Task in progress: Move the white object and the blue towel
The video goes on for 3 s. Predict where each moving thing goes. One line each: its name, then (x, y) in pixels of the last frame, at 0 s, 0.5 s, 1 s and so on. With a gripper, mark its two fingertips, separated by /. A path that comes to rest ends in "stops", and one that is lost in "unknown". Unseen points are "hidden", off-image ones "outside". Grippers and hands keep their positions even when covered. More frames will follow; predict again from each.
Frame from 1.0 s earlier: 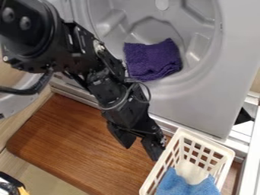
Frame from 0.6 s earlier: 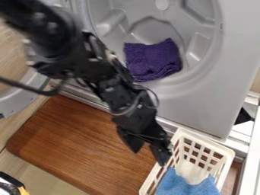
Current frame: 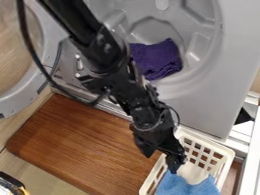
white plastic basket: (188, 174) (189, 175) (192, 180) (170, 172) (138, 159) (119, 149) (119, 147)
blue towel: (187, 191) (187, 192) (186, 193) (164, 188) (134, 174) (117, 165) (117, 163)
black robot gripper: (174, 173)/(148, 158) (168, 175)/(153, 164) (168, 175)/(159, 166) (146, 164)/(138, 156) (116, 152)/(109, 145) (99, 145)/(91, 138) (101, 147)/(89, 139)

